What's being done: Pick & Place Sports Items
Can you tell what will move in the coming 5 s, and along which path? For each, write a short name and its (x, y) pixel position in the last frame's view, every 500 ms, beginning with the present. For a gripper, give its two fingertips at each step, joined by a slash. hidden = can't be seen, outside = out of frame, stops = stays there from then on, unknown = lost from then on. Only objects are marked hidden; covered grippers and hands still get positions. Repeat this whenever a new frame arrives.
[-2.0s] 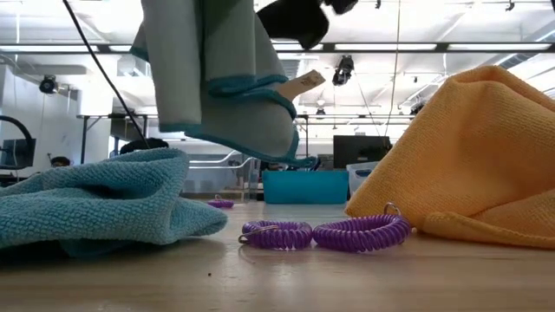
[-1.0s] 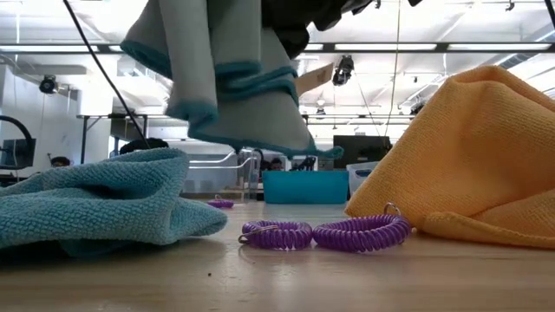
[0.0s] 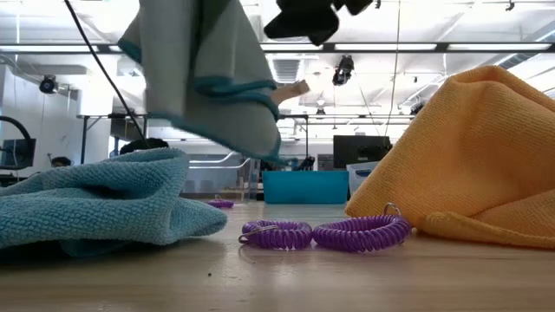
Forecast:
gray cloth with teal trim: (201, 71) (161, 61) (157, 65) (161, 79) (157, 88) (190, 77) (214, 65) (223, 59) (225, 57) (236, 61) (248, 65)
robot's left gripper: outside (186, 20)/(186, 19) (181, 35)/(181, 35) (181, 40)/(181, 40) (186, 34)/(186, 34) (212, 17)/(212, 17) (228, 1)/(228, 1) outside (233, 2)/outside (238, 19)/outside (240, 1)/outside
robot's right gripper: (277, 9)/(266, 34) outside/(277, 29) outside/(269, 18) outside outside/(248, 2) (241, 12)/(249, 29) (232, 33)/(245, 45) (233, 33)/(236, 39) stops

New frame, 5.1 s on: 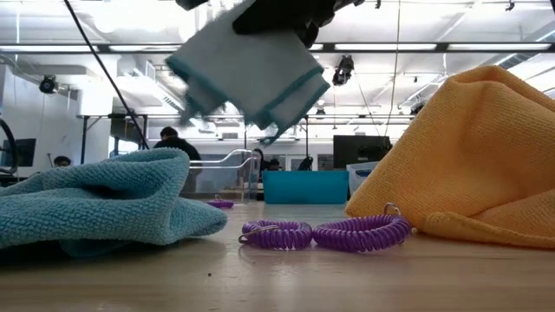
gray cloth with teal trim: (250, 66) (250, 52) (251, 38) (253, 37) (253, 38) (253, 39) (254, 39) (255, 40) (256, 42) (252, 44) (242, 50)
robot's left gripper: outside outside (227, 33)/(226, 15) (220, 23)/outside (219, 21)/outside (224, 15)/outside (237, 32)/(235, 6) (245, 32)/(243, 6) (255, 46)/(254, 22) (253, 37)/(253, 34) (246, 48)/(245, 45)
robot's right gripper: (234, 31)/(234, 32) (235, 7)/(236, 7) outside (245, 0)/(245, 1) (246, 2)/(246, 3) (246, 2)/(246, 3) (246, 4)/(246, 5) (245, 4)/(245, 4) (245, 4)/(245, 4) (244, 2)/(245, 2) outside/(252, 14)

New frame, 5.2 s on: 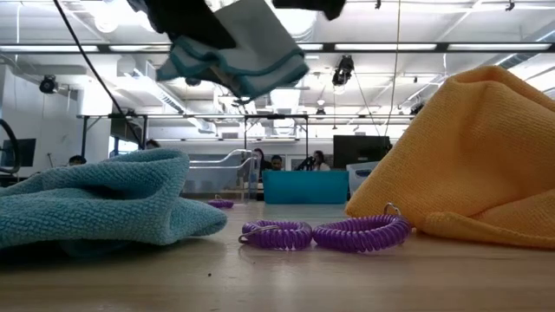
gray cloth with teal trim: (238, 52) (217, 59) (217, 109) (211, 123) (206, 137) (207, 154) (205, 165) (206, 174) (211, 184) stops
robot's left gripper: (230, 52)/(229, 49) (218, 61)/(219, 58) (216, 106)/(217, 104) (213, 119)/(214, 117) (204, 136)/(206, 134) (208, 155)/(210, 153) (205, 161)/(211, 158) (199, 165)/(207, 160) (194, 158)/(214, 145) (193, 149)/(209, 140) (199, 161)/(216, 152)
robot's right gripper: outside/(273, 6) outside/(330, 17) outside/(337, 29) outside/(337, 30) outside/(336, 29) outside/(336, 28) stops

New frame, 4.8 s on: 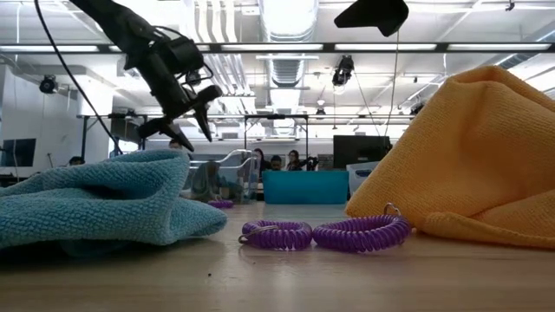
gray cloth with teal trim: (211, 184) (211, 184) (211, 184) (220, 178) (231, 172) (227, 176) (225, 164) (226, 147) (227, 142) (225, 147) (223, 153)
robot's left gripper: (195, 151)/(212, 141) (205, 167)/(222, 158) (206, 179)/(221, 172) (224, 166)/(224, 166) (231, 143)/(232, 143) (228, 146)/(229, 146) (229, 124)/(229, 123) (231, 105)/(231, 104) (233, 97)/(233, 97) (229, 94)/(229, 94) (223, 112)/(224, 112)
robot's right gripper: outside/(334, 25) outside/(334, 25) outside/(334, 25) outside/(334, 25) outside/(334, 25) outside/(334, 25) outside/(334, 25) outside/(334, 25) outside/(334, 25) outside/(333, 25) (319, 15)/(314, 30)

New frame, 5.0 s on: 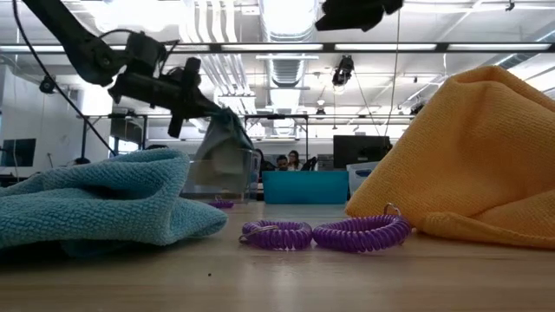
gray cloth with teal trim: (223, 153) (234, 138) (233, 135) (230, 133) (227, 131) (227, 131) (226, 132) (226, 133) (226, 133) (227, 129) (228, 121)
robot's left gripper: (223, 112)/(224, 112) (236, 96)/(236, 95) (234, 94)/(234, 94) (225, 86)/(225, 85) (225, 86)/(225, 86) (224, 86)/(224, 85) (224, 88)/(224, 87) (223, 90)/(223, 87) (223, 88)/(223, 85) (224, 93)/(221, 75) (209, 72)/(204, 53)
robot's right gripper: (319, 15)/(314, 30) (309, 37)/(304, 49) (290, 58)/(288, 64) (267, 72)/(276, 75) (244, 102)/(255, 98) (236, 106)/(249, 101) (238, 108)/(239, 107) (238, 108)/(238, 108) (238, 107)/(238, 107) (238, 107)/(238, 107) (242, 98)/(242, 98)

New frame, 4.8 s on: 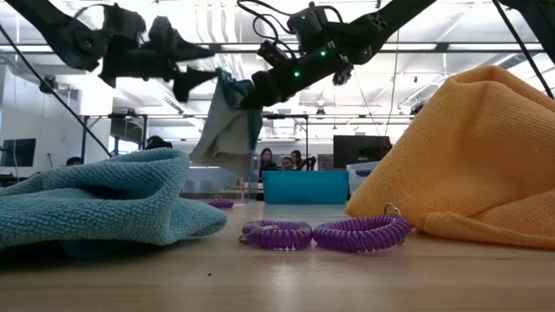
gray cloth with teal trim: (228, 125) (227, 115) (226, 114) (224, 113) (223, 114) (220, 122) (216, 119) (225, 110) (225, 100) (228, 99) (231, 102)
robot's left gripper: (218, 73)/(213, 53) (201, 91)/(197, 79) (206, 104)/(201, 97) (215, 104)/(210, 98) (214, 103)/(214, 102) (213, 109)/(213, 108) (216, 95)/(216, 95) (223, 85)/(223, 85) (223, 73)/(223, 74) (224, 70)/(224, 71) (218, 71)/(219, 73)
robot's right gripper: (243, 104)/(243, 104) (237, 93)/(237, 93) (234, 87)/(234, 87) (234, 87)/(234, 87) (234, 87)/(234, 87) (235, 87)/(240, 91) (245, 62)/(252, 73) (235, 75)/(237, 92) (235, 81)/(237, 93) (237, 88)/(237, 88) (239, 94)/(239, 94)

